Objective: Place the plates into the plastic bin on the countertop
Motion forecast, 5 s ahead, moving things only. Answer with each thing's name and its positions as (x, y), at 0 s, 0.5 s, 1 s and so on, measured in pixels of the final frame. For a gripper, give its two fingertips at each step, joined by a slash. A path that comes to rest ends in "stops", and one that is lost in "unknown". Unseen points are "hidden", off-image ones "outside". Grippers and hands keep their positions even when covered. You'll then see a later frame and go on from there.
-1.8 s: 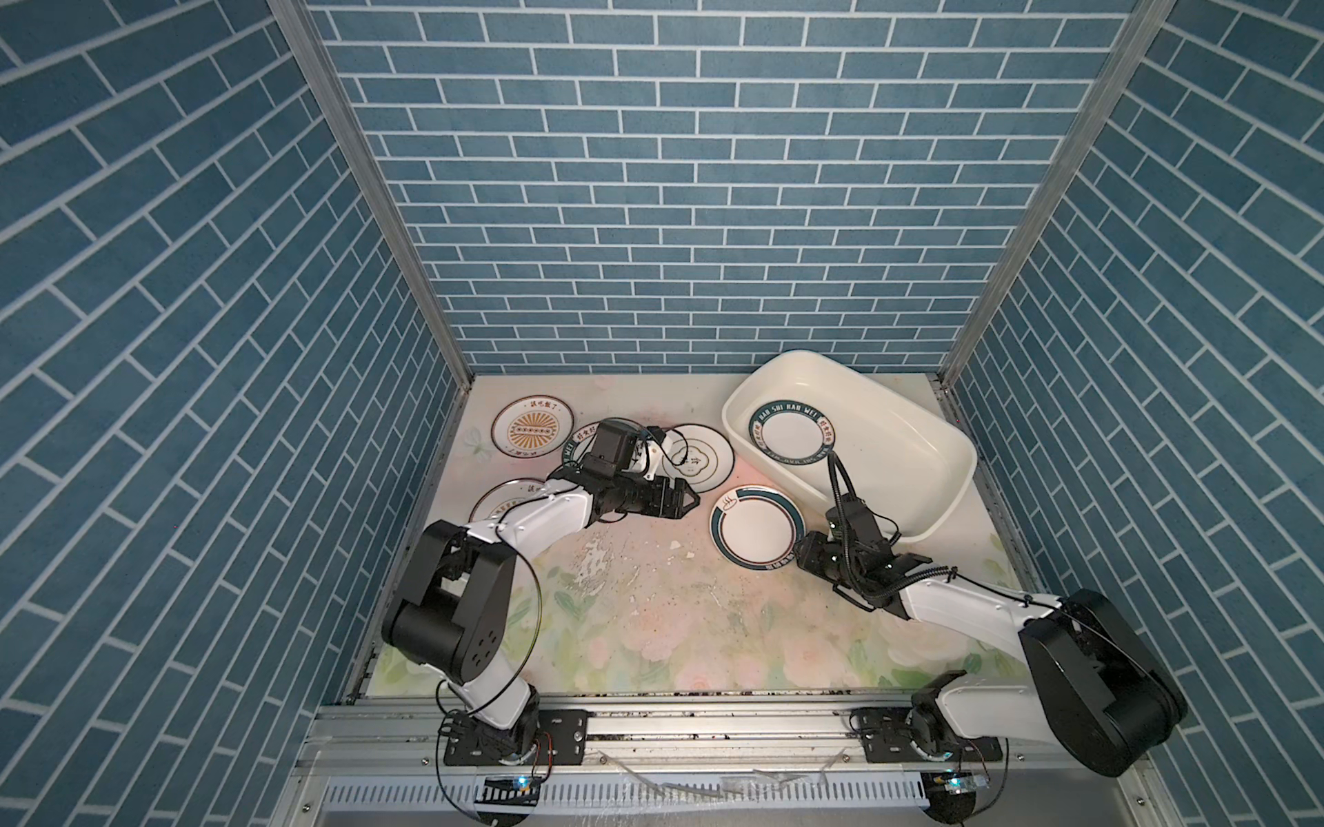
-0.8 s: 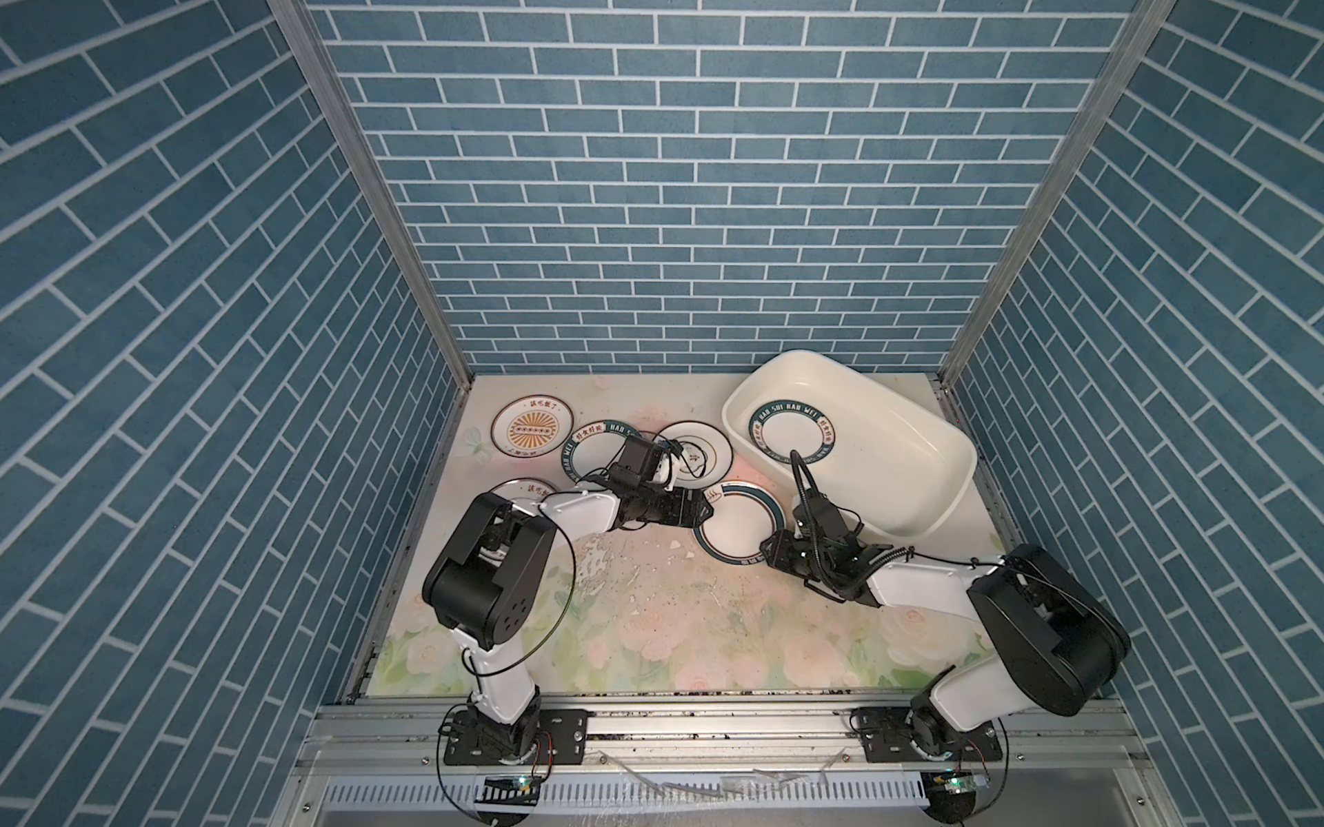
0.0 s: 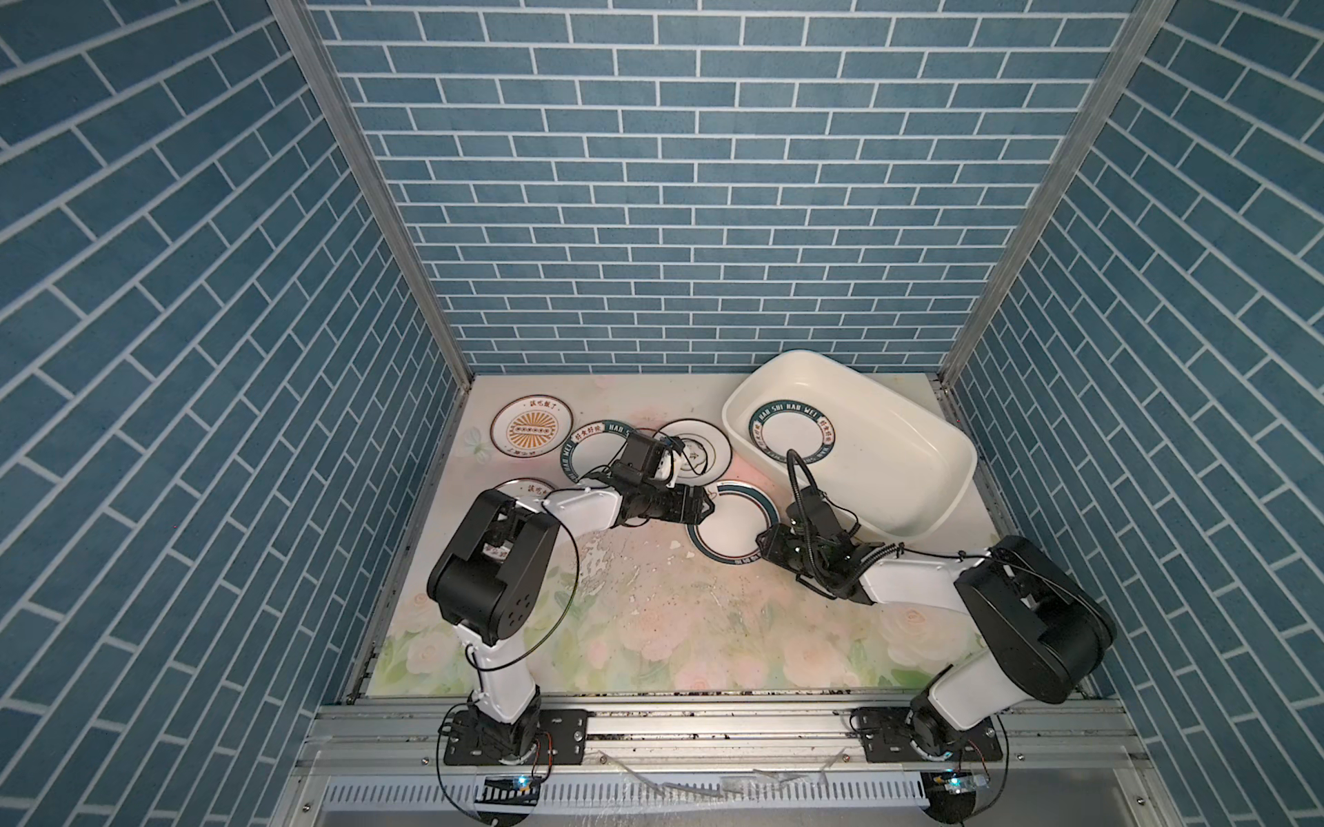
white plate with green and red rim: (732, 523) (722, 522) (714, 526) (712, 531) (712, 531) (712, 530) (712, 529) (710, 529) (710, 529) (707, 523) (698, 503)
robot's left gripper: (677, 504)/(713, 508) (678, 507)/(713, 510) (666, 515)/(702, 520) (665, 532)/(701, 538) (665, 533)/(701, 539) (668, 534)/(703, 540) (669, 531)/(704, 539) (670, 523)/(705, 533) (640, 477)/(676, 483) (612, 456)/(650, 457) (597, 450)/(635, 448)
robot's right gripper: (758, 540)/(772, 546) (747, 537)/(759, 543) (736, 534)/(748, 540) (729, 538)/(741, 544) (723, 537)/(733, 543) (722, 538)/(729, 542) (720, 536)/(724, 539) (719, 535)/(721, 537) (718, 535)/(721, 537) (717, 532)/(720, 533) (709, 510)/(712, 512)

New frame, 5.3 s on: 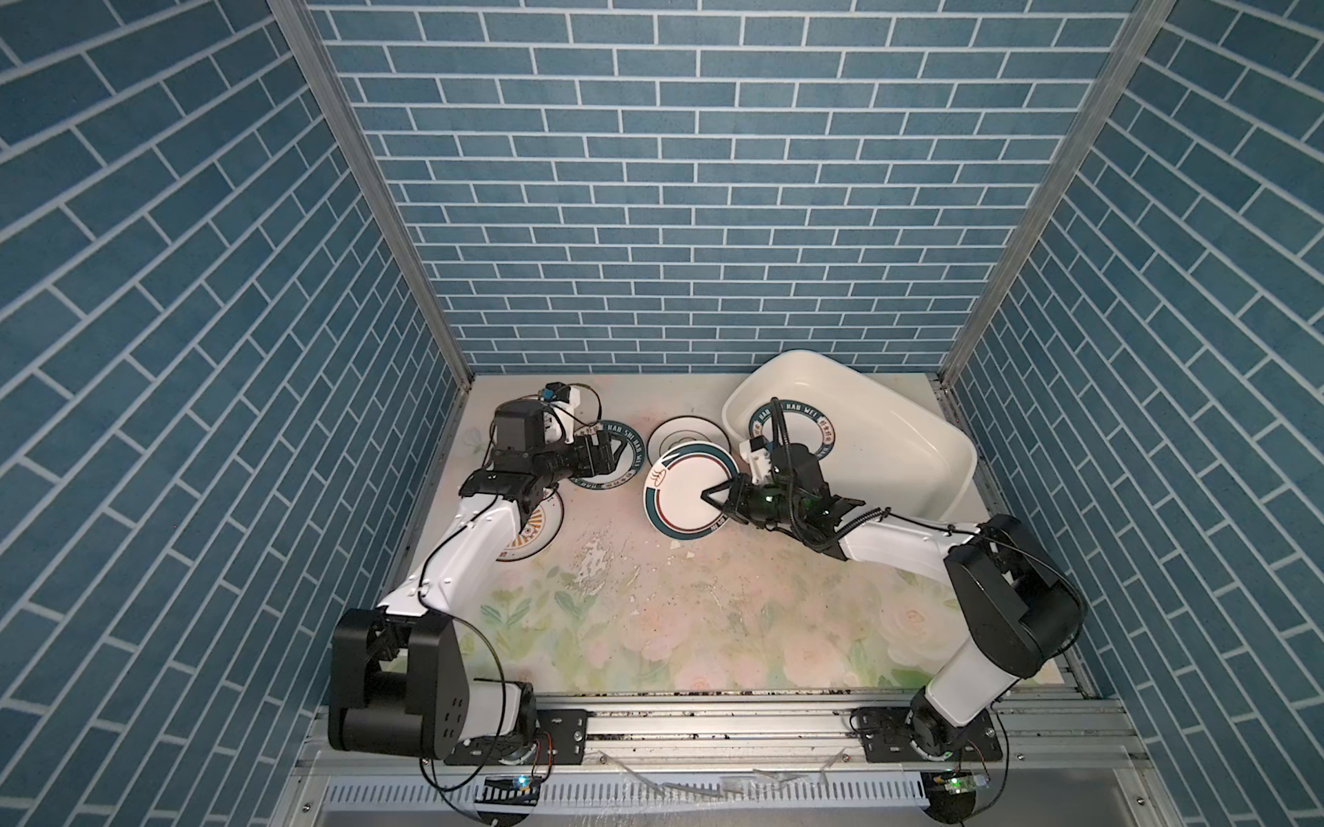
white plate with green and red rim: (691, 490) (701, 438) (754, 404) (792, 398) (803, 411) (805, 422) (805, 432) stops
robot's right gripper: (704, 494)/(707, 496) (716, 443)/(719, 445) (766, 410)/(768, 412) (803, 401)/(805, 403) (812, 420)/(813, 424) (812, 434)/(813, 437) (812, 439)/(814, 442) (812, 441)/(817, 448) (818, 448)/(825, 456) (824, 448)/(830, 455) (829, 456)/(833, 461)

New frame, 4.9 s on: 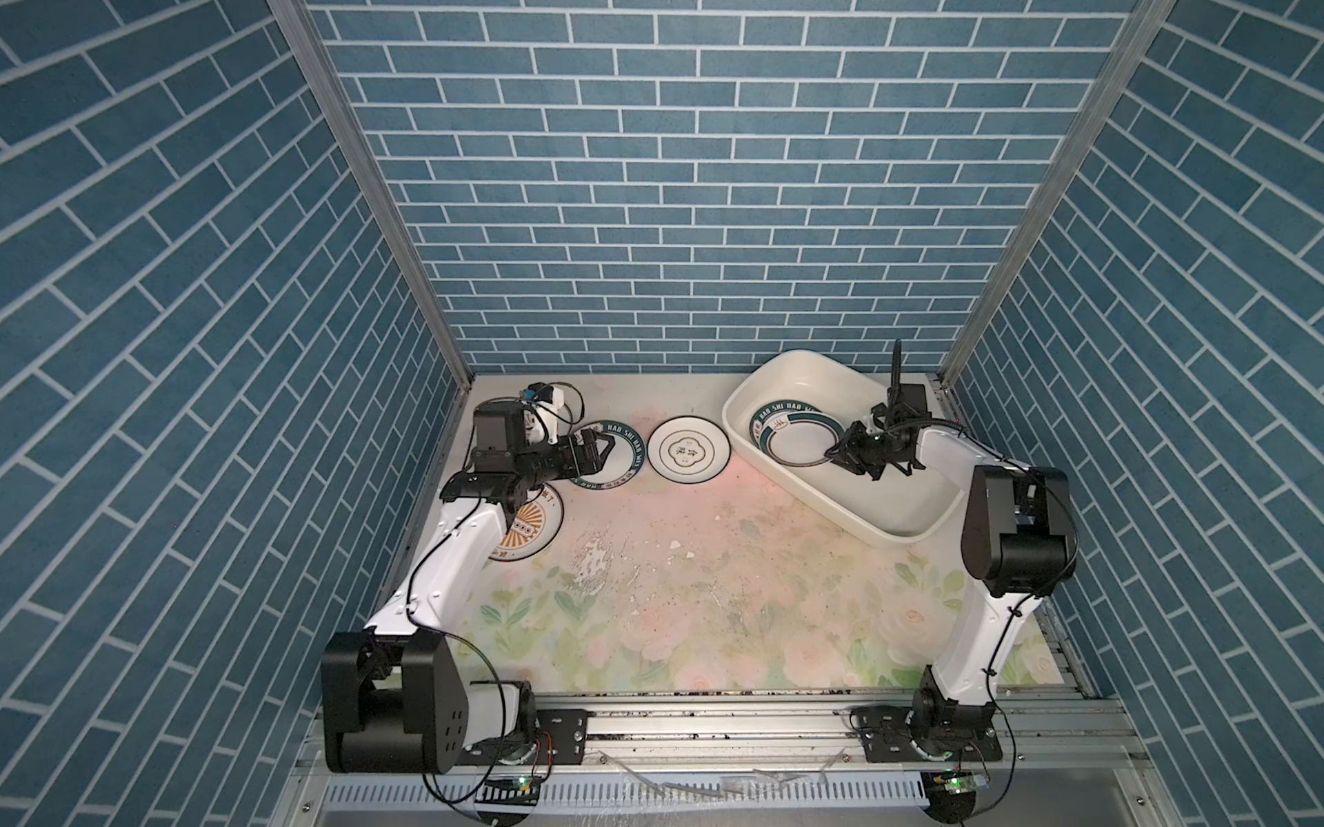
robot's left gripper: (574, 446)/(613, 440) (574, 445)/(613, 439) (574, 445)/(613, 439) (574, 445)/(613, 439) (575, 448)/(613, 442) (575, 448)/(613, 442) (574, 446)/(613, 441) (574, 446)/(613, 441) (572, 446)/(612, 441) (489, 467)/(535, 443) (471, 513)/(517, 485)
robot's right gripper: (827, 454)/(832, 459) (832, 452)/(833, 454) (829, 447)/(830, 449) (826, 438)/(830, 444) (831, 449)/(839, 458) (830, 444)/(838, 453) (832, 446)/(840, 455) (826, 445)/(835, 454) (820, 440)/(828, 447) (852, 397)/(862, 404) (799, 465)/(809, 468)

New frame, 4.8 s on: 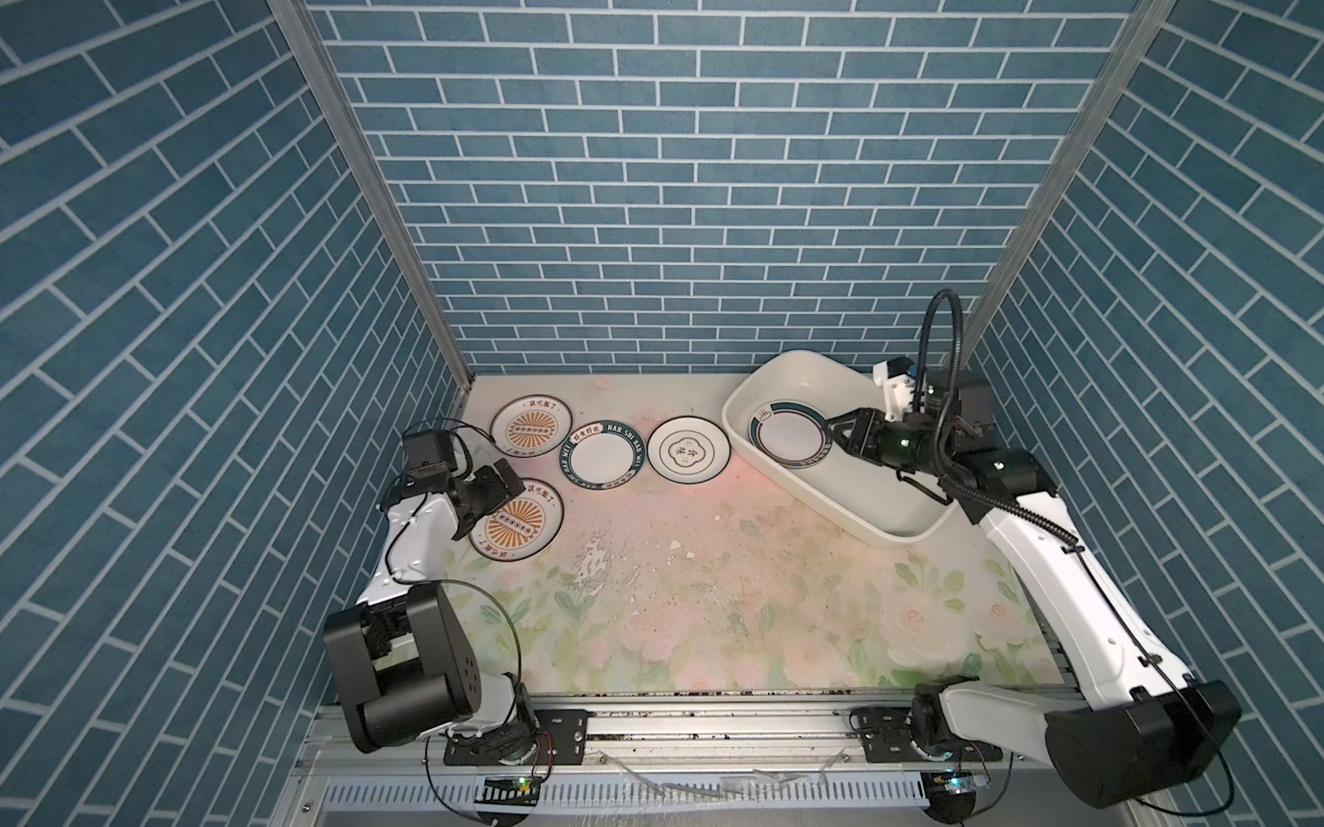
robot's left gripper: (477, 513)/(520, 481) (459, 510)/(510, 490) (463, 512)/(512, 495) (466, 506)/(515, 493) (461, 503)/(510, 489) (470, 513)/(516, 498) (478, 514)/(523, 499) (514, 507)/(555, 501) (490, 482)/(538, 480) (485, 498)/(531, 495) (491, 502)/(536, 500)
robot's right gripper: (826, 425)/(836, 429) (773, 480)/(785, 483) (746, 488)/(757, 491) (745, 489)/(756, 493) (741, 489)/(752, 493) (738, 493)/(749, 497) (723, 492)/(735, 495) (688, 519)/(700, 523) (679, 517)/(690, 521) stops

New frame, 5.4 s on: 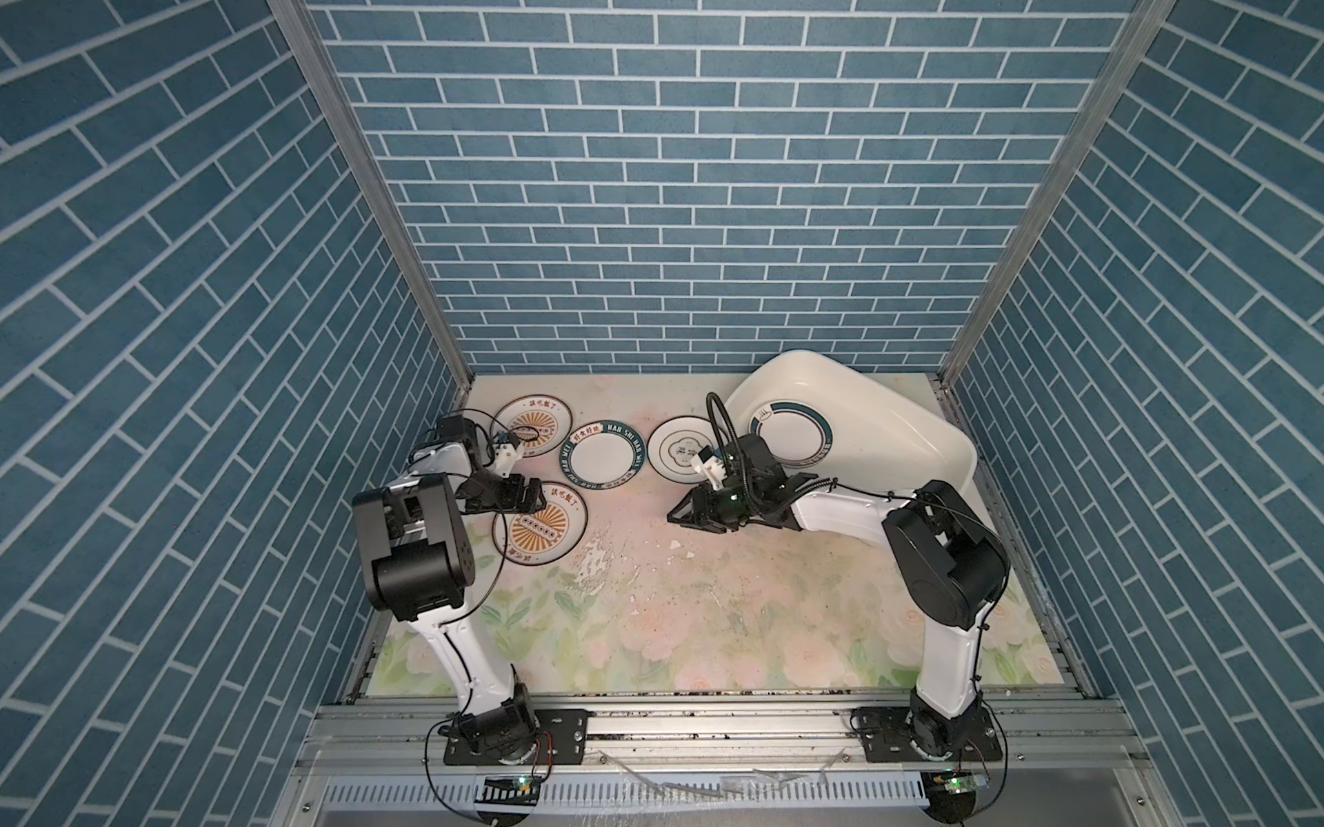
plate with orange sunburst pattern: (540, 523) (567, 533) (569, 533) (569, 533) (569, 533) (592, 537) (600, 539) (602, 541) stops
robot's left gripper: (503, 506)/(545, 506) (541, 506)/(578, 514) (549, 489)/(587, 498) (511, 505)/(556, 506) (523, 522)/(565, 521) (551, 526)/(589, 528) (557, 525)/(596, 531) (547, 533)/(588, 541) (553, 545)/(591, 550) (557, 546)/(595, 550) (567, 541)/(603, 544)
robot's right gripper: (668, 518)/(679, 523) (649, 535)/(662, 540) (640, 543)/(654, 549) (632, 531)/(646, 537) (629, 531)/(643, 538) (626, 530)/(640, 537) stops

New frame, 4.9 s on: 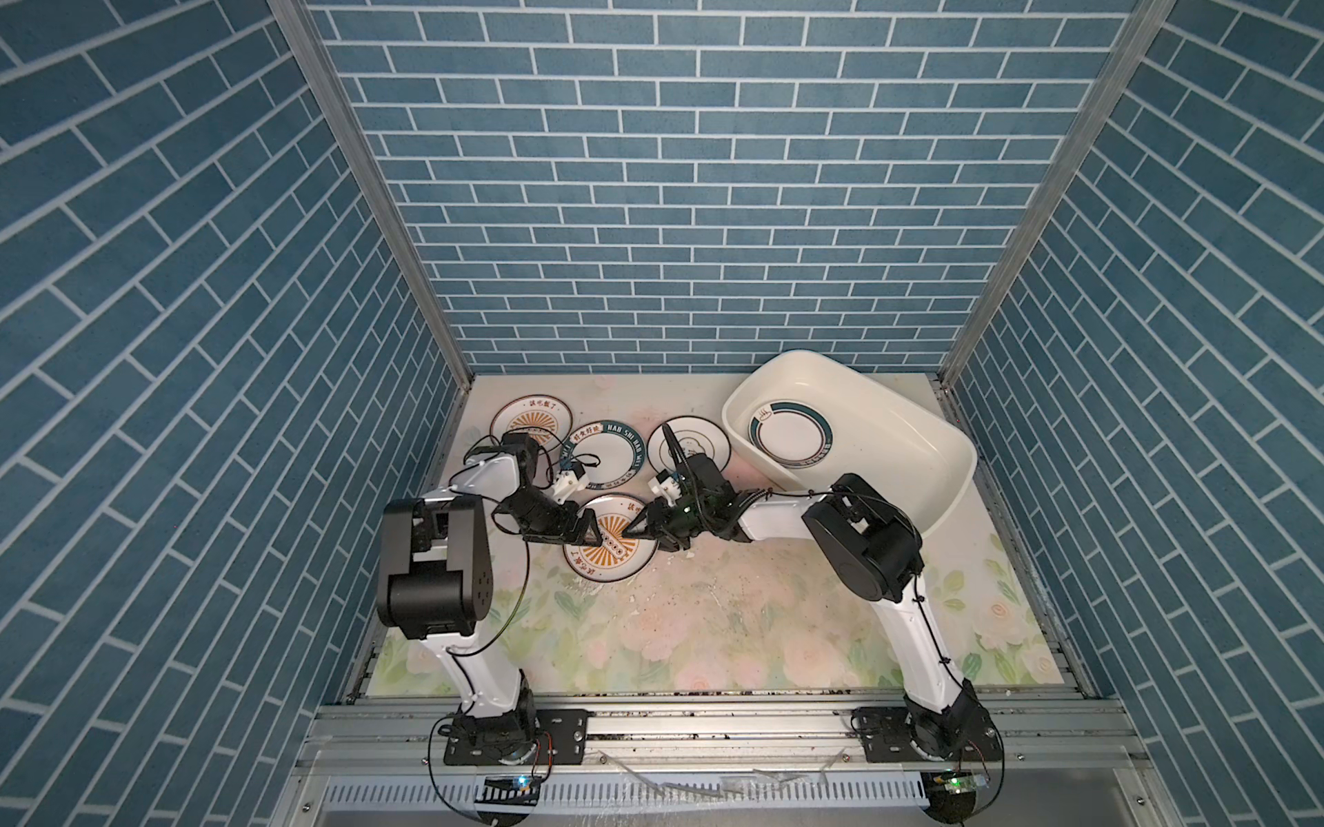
plate with orange sunburst pattern: (610, 538) (614, 538) (614, 538) (614, 537) (613, 531) (610, 514) (624, 474) (671, 421) (737, 399) (787, 408) (804, 425)
robot's left gripper: (565, 541)/(601, 544) (570, 541)/(605, 544) (568, 541)/(604, 544) (569, 541)/(605, 544) (549, 495)/(587, 499) (510, 448)/(552, 445) (510, 451)/(555, 450) (512, 466)/(558, 465) (527, 466)/(574, 469) (537, 456)/(585, 462) (537, 453)/(585, 460)
robot's right gripper: (622, 535)/(633, 544) (625, 538)/(632, 543) (625, 537)/(628, 540) (625, 537)/(628, 539) (627, 536)/(630, 539) (625, 518)/(628, 521) (634, 476)/(637, 479) (684, 423)/(686, 427) (752, 398)/(753, 403) (807, 407)/(807, 412) (813, 437)/(814, 441)

